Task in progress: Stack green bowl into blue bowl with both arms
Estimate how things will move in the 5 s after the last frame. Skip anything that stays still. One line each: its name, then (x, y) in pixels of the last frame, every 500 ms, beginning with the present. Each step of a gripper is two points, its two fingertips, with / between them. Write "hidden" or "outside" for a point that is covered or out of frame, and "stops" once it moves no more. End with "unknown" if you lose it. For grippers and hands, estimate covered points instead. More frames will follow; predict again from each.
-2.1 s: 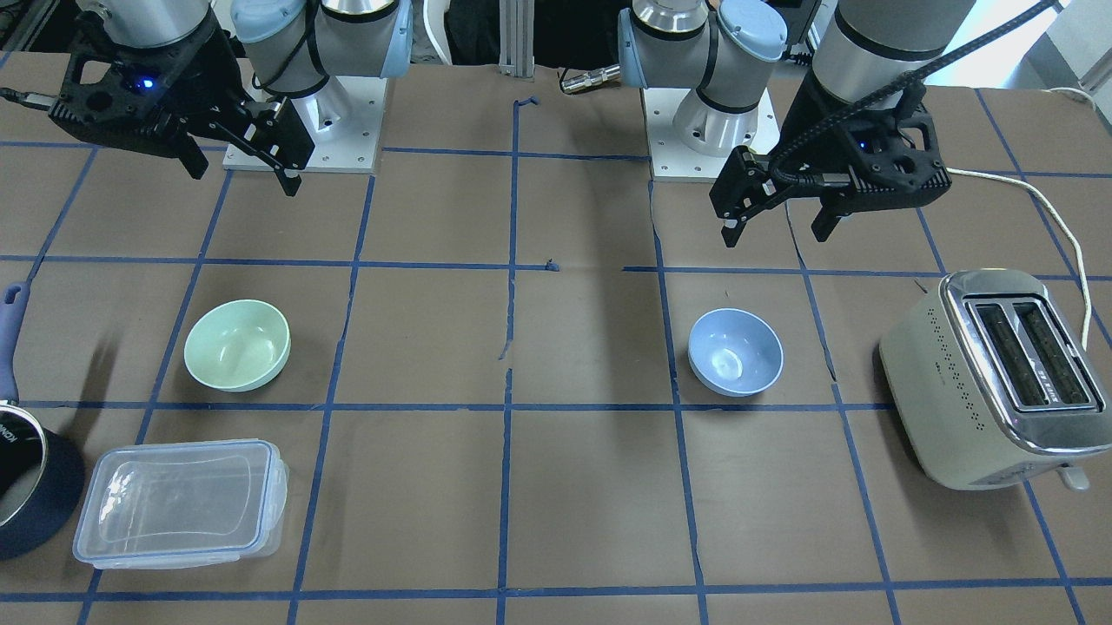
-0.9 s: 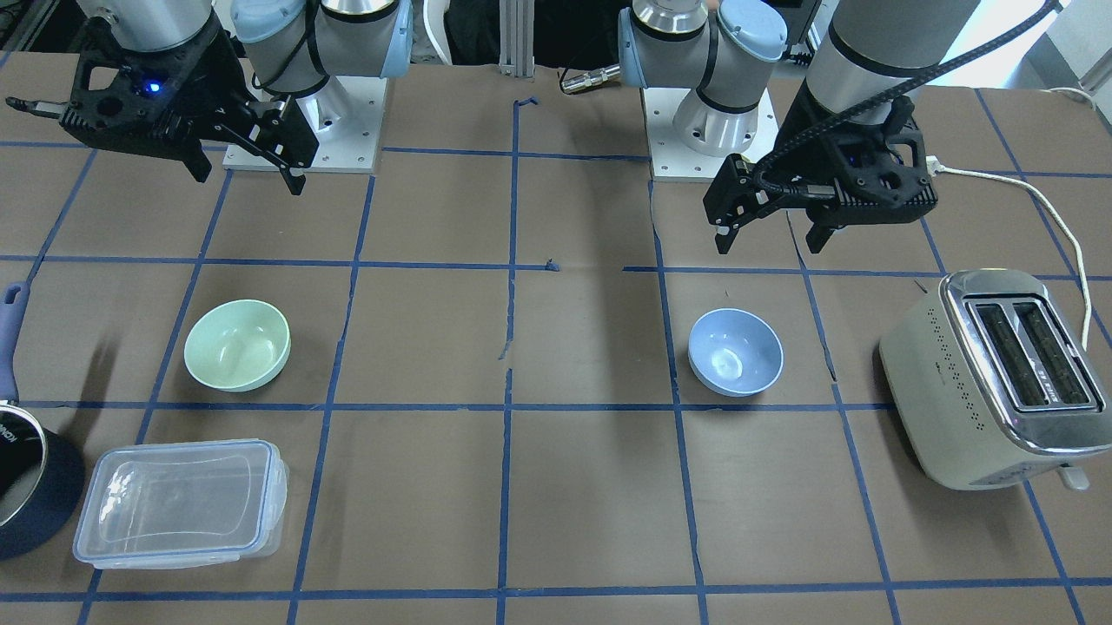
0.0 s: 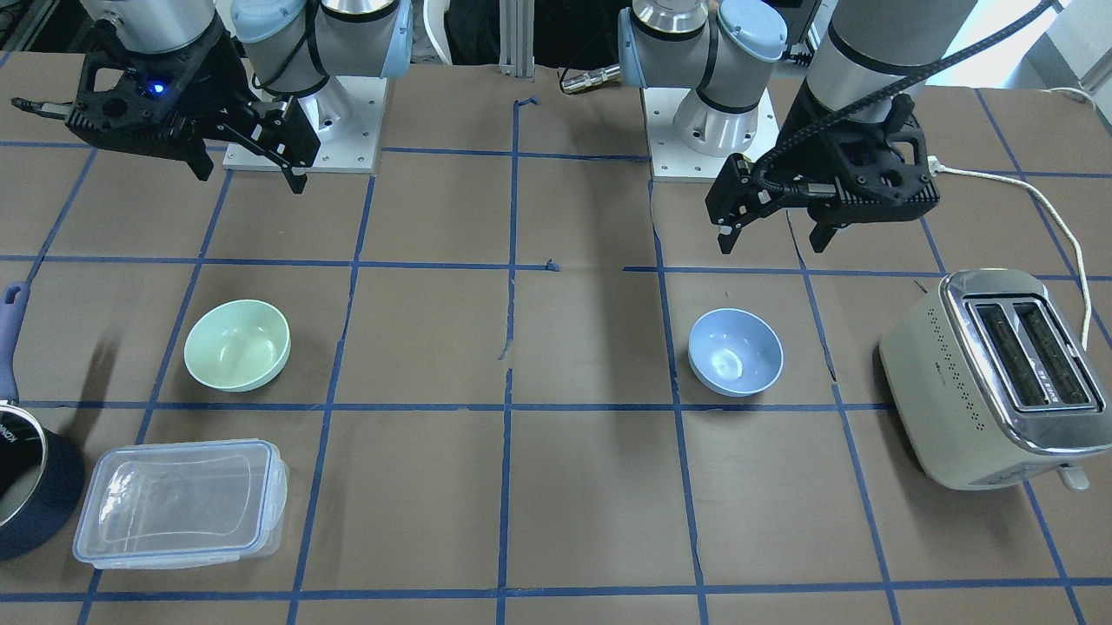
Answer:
green bowl: (236, 344) (236, 344) (236, 344) (236, 344) (236, 344) (236, 344) (236, 344) (237, 342) (235, 333) (222, 327) (205, 316)
blue bowl: (735, 351) (735, 351) (735, 351) (728, 351) (679, 352) (629, 353) (569, 357) (493, 366) (491, 368) (495, 376) (495, 377)
robot's left gripper: (814, 240)/(730, 244) (815, 244)/(732, 246) (844, 307)/(774, 309) (801, 336)/(744, 340) (771, 346)/(751, 346) (733, 348)/(730, 348) (607, 353)/(604, 353) (540, 358)/(537, 358) (540, 359)/(537, 360) (545, 360)/(540, 361) (591, 364)/(543, 370)
robot's right gripper: (299, 188)/(213, 176) (298, 190)/(212, 177) (307, 224)/(226, 211) (324, 285)/(251, 281) (333, 310)/(265, 315) (320, 308)/(254, 323) (321, 315)/(258, 329) (305, 317)/(261, 329) (295, 322)/(288, 324) (280, 313)/(276, 314) (259, 302)/(255, 303)

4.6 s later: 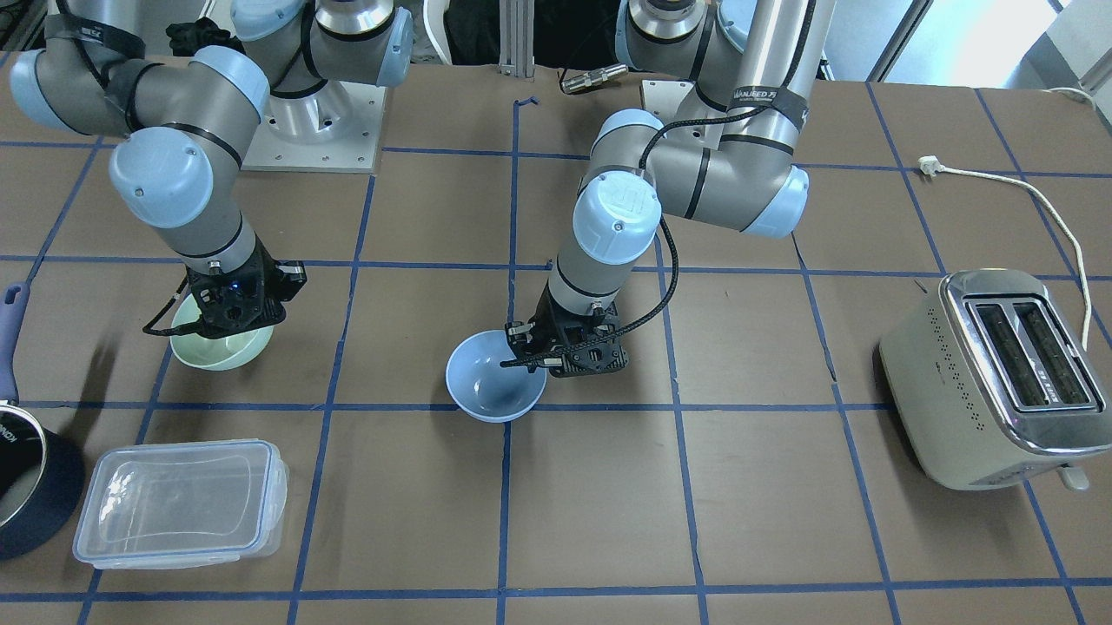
green bowl: (221, 326) (202, 314) (237, 318) (312, 334) (387, 351) (455, 364) (479, 356) (494, 355) (495, 362) (496, 369) (497, 371)
robot's left gripper: (549, 360)/(538, 361) (601, 365)/(551, 372) (717, 322)/(648, 320) (808, 233)/(723, 228) (820, 248)/(735, 247) (817, 249)/(733, 249) stops
robot's right gripper: (277, 312)/(273, 313) (258, 301)/(254, 302) (279, 299)/(274, 299) (378, 332)/(374, 332) (468, 362)/(464, 361) (513, 368)/(509, 367) (545, 353)/(541, 353) (541, 355)/(537, 355) (555, 362)/(513, 360) (535, 377)/(460, 368) (391, 359)/(307, 344)

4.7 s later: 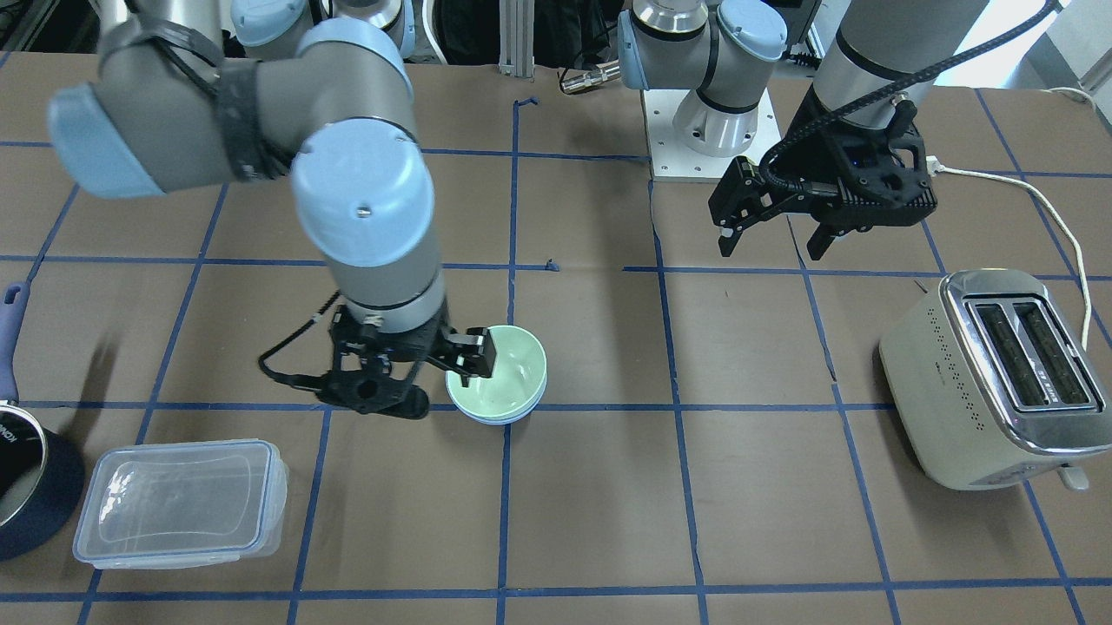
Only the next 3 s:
robot's right gripper: (472, 377)/(393, 364) (342, 333)/(258, 315) (312, 284)/(223, 272) (311, 233)/(220, 233) (317, 207)/(229, 206) (314, 205)/(226, 200) (307, 198)/(219, 190)

